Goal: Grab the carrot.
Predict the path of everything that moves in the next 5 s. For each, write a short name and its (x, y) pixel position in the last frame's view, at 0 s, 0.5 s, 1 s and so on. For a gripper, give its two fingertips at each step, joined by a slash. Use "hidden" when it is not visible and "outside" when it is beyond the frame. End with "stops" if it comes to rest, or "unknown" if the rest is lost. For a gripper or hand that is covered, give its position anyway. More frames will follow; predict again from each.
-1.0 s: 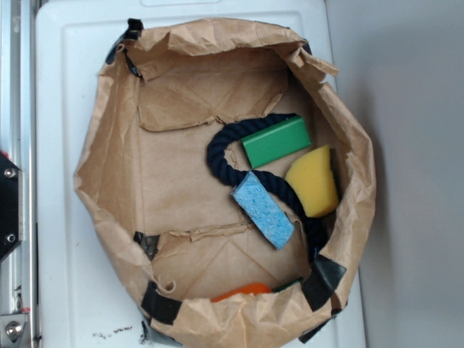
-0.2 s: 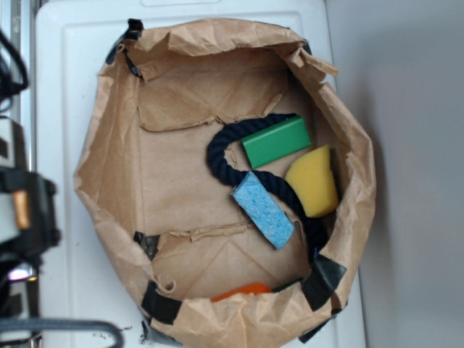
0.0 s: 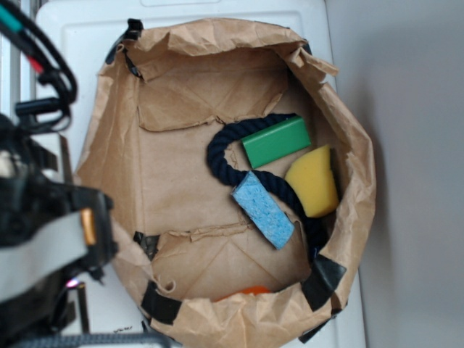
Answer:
black robot gripper: (64, 145)/(83, 308) (128, 139)/(135, 260) (152, 134)/(152, 239) (185, 142)/(184, 241) (219, 149)/(216, 242) (222, 169)/(218, 252) (207, 196)/(202, 268) (220, 231)/(214, 300) (239, 246)/(233, 315) (238, 254)/(232, 321) (233, 274)/(226, 330)

